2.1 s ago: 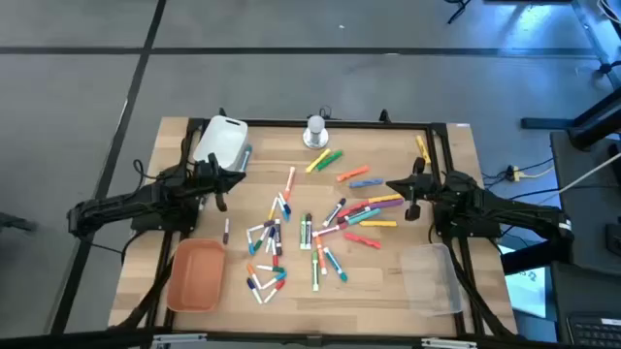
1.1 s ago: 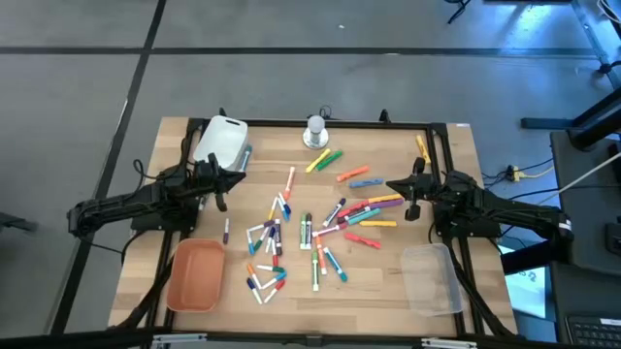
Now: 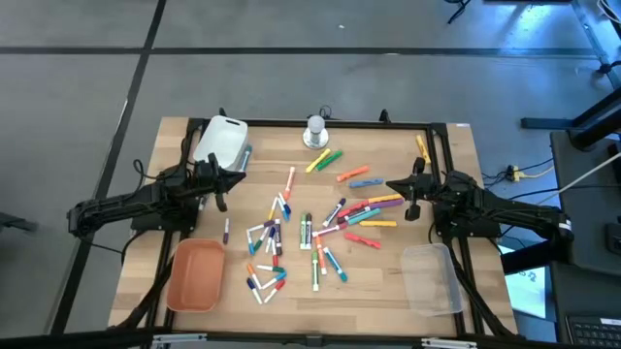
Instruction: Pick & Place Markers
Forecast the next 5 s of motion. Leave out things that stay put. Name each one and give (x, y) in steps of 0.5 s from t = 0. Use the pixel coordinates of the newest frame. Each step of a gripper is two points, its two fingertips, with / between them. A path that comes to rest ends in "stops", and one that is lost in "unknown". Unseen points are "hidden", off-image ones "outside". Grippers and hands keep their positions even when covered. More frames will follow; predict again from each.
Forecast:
robot's left gripper: (246, 174)/(246, 175) (245, 172)/(245, 173) (247, 178)/(247, 178) (251, 197)/(251, 197) (242, 158)/(242, 158) (242, 159)/(242, 159) (234, 148)/(235, 148) stops
robot's right gripper: (384, 185)/(384, 184) (384, 185)/(384, 184) (394, 161)/(395, 161) (407, 146)/(407, 145) (398, 153)/(399, 152) (406, 135)/(415, 133) (405, 136)/(414, 133) (409, 144)/(418, 140) (413, 137)/(421, 133) (413, 124)/(423, 120) (413, 122)/(422, 118)

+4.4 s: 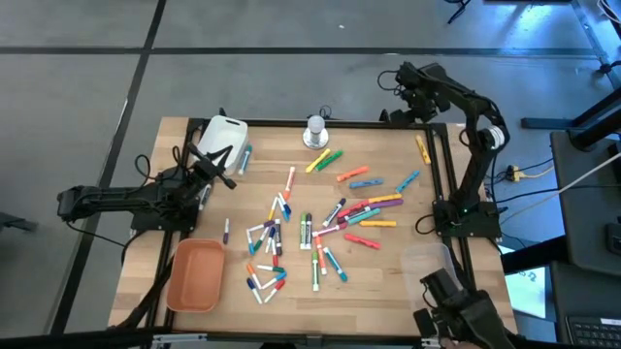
clear plastic container: (432, 279) (432, 279) (432, 279) (428, 290) (422, 291) stops
robot's right gripper: (413, 126)/(422, 123) (416, 121)/(425, 118) (413, 132)/(420, 127) (415, 139)/(421, 133) (411, 135)/(418, 129) (419, 116)/(428, 111) (407, 144)/(416, 141) (410, 163)/(420, 165) (422, 150)/(431, 153) (422, 147)/(429, 149) (413, 156)/(418, 158)

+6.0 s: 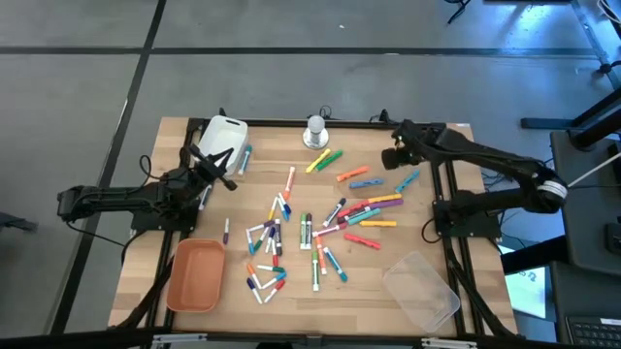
amber yellow marker: hidden hidden hidden (430, 289) (437, 285) (443, 282) stops
clear plastic container: (421, 291) (421, 291) (425, 295) (431, 302) (432, 290) (433, 279) stops
robot's left gripper: (233, 149)/(233, 149) (236, 149)/(237, 150) (237, 150)/(237, 150) (238, 151)/(238, 151) (239, 152)/(239, 152) (239, 152)/(239, 153) (239, 152)/(240, 152) (244, 158)/(244, 158) stops
robot's right gripper: (399, 159)/(402, 158) (418, 244)/(421, 241) (429, 285)/(433, 283) (439, 305)/(444, 302) (424, 286)/(436, 277) (440, 273)/(450, 268) (408, 216)/(417, 209) (400, 183)/(400, 172) (404, 186)/(401, 177) (401, 188)/(399, 183) (401, 178)/(402, 175)

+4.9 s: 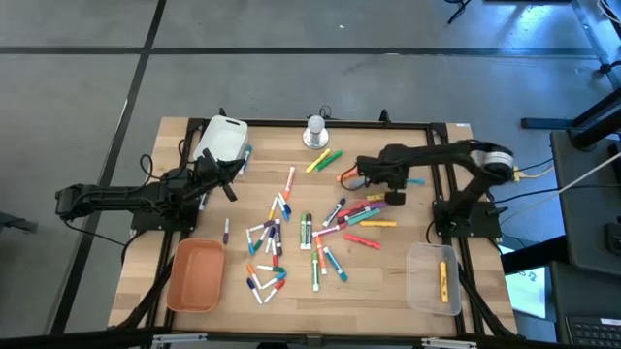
light blue marker: (409, 180) (410, 216) (435, 267) (424, 269) (414, 272) (411, 272) (411, 272) (411, 272) hidden hidden (410, 272)
blue marker: (366, 182) (366, 182) (366, 182) hidden hidden hidden (365, 179) hidden (434, 283) stops
robot's left gripper: (245, 160)/(245, 160) (243, 158)/(243, 158) (243, 160)/(244, 160) (244, 162)/(245, 162) (245, 164)/(246, 165) (244, 164)/(244, 164) (245, 169)/(246, 169) (250, 179)/(250, 179) (251, 184)/(251, 184) stops
robot's right gripper: (399, 179)/(400, 176) (404, 208)/(407, 205) (424, 257)/(432, 253) (403, 237)/(412, 227) (377, 190)/(378, 178) (371, 192)/(371, 183) (368, 187)/(369, 184) (410, 238)/(414, 236) (425, 281)/(436, 277) (398, 244)/(414, 236) (350, 186)/(352, 170)

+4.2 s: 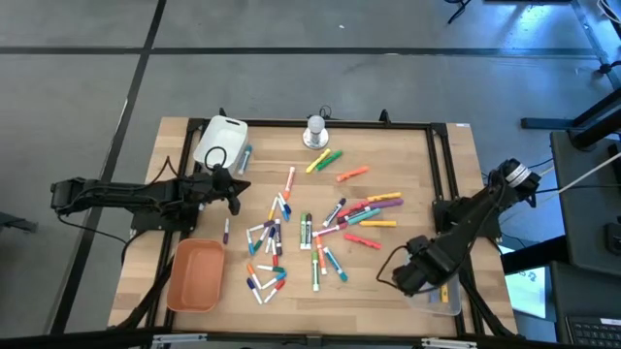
green marker: (329, 160) (329, 160) (329, 160) (329, 160) (334, 161) (343, 164) hidden (427, 270) (424, 285) (431, 288) (431, 288)
bright yellow marker: (317, 160) (317, 160) (317, 160) (318, 160) (318, 158) (315, 155) (319, 163) (321, 169) (325, 176) (323, 172) (321, 169)
robot's right gripper: (419, 278)/(436, 272) (384, 214)/(395, 201) (337, 169)/(337, 153) (329, 161)/(328, 147) (332, 167)/(332, 159) (346, 168)/(346, 165) (391, 214)/(394, 212) (424, 270)/(428, 269) (421, 281)/(430, 279) (387, 247)/(397, 240) (322, 180)/(324, 170)

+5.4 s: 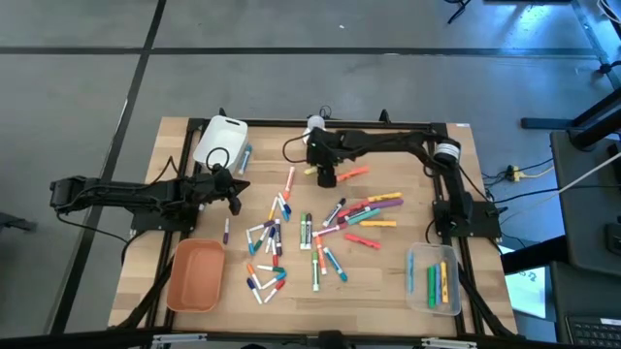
bright yellow marker: (321, 169) (320, 170) (334, 161) hidden hidden (441, 300) (433, 303) (432, 304) hidden hidden hidden
orange marker: (352, 174) (353, 174) (357, 181) (361, 188) (366, 195) (367, 196) (367, 196) (367, 196) (367, 196) (367, 196) hidden
robot's right gripper: (318, 168)/(319, 158) (325, 172)/(325, 168) (336, 167)/(337, 164) (354, 187)/(356, 183) (392, 235)/(395, 232) (438, 271)/(442, 269) (435, 292)/(440, 290) (435, 293)/(439, 291) (435, 287)/(440, 285) (429, 282)/(440, 278) (394, 247)/(401, 238)

